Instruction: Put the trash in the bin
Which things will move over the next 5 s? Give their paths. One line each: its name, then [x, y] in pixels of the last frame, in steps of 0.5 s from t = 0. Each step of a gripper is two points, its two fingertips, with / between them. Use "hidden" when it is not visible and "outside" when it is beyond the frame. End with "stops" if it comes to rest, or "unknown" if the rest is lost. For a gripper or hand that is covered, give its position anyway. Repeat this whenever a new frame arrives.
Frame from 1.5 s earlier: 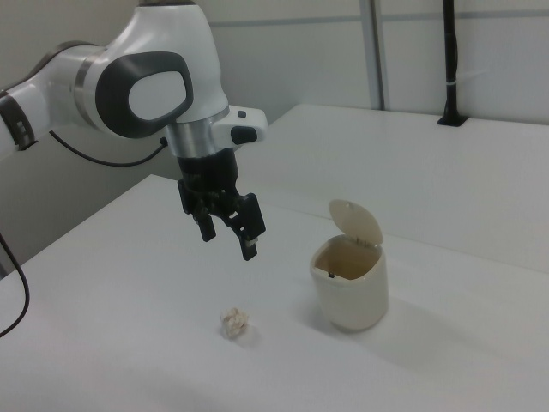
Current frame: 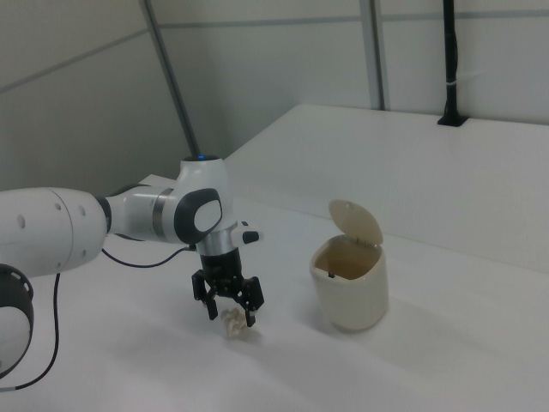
crumpled white paper ball: [234, 323] [250, 294] [271, 262] [310, 230] [332, 244] hidden hidden hidden hidden hidden hidden
gripper: [251, 325]/[216, 319] [247, 330]/[228, 327] [271, 260]/[261, 259] [312, 228]/[301, 226] [337, 226]/[319, 223] [343, 221]/[306, 214] [303, 237]/[265, 227] [261, 243]/[224, 231] [256, 244]/[219, 232] [247, 250]/[210, 238] [247, 250]/[210, 238]

